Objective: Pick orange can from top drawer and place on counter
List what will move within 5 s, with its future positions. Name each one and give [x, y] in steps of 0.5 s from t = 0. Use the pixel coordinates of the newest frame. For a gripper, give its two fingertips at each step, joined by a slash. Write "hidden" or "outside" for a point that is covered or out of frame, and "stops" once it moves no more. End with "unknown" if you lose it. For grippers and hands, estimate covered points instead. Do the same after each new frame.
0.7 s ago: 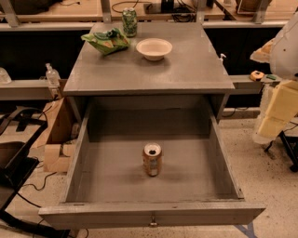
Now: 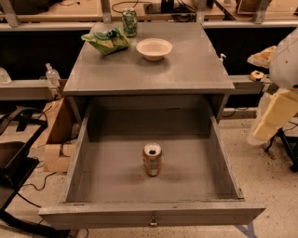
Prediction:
orange can: [152, 159] [152, 159] [152, 159] [152, 159] [152, 159] [152, 159] [152, 159] [152, 158] [152, 155] [156, 147] [171, 123]
robot gripper: [250, 142]/[248, 60] [237, 145]/[241, 73] [230, 147]/[235, 79] [216, 152]/[220, 88] [191, 158]/[192, 100] [173, 164]/[171, 111] [162, 172]/[160, 125] [154, 174]/[151, 135] [148, 165]/[147, 136] [149, 153]/[149, 131] [163, 126]/[165, 105]

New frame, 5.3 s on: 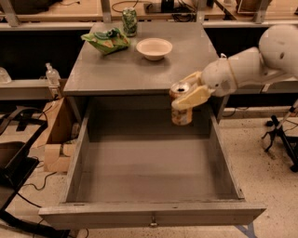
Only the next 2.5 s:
orange can: [181, 104] [188, 72] [191, 59] [191, 56] [192, 53] [192, 58]
robot gripper: [173, 105]/[175, 86] [180, 70]/[183, 55] [182, 55]/[186, 43] [183, 52]/[186, 41] [184, 49]/[187, 39] [184, 54]/[188, 44]

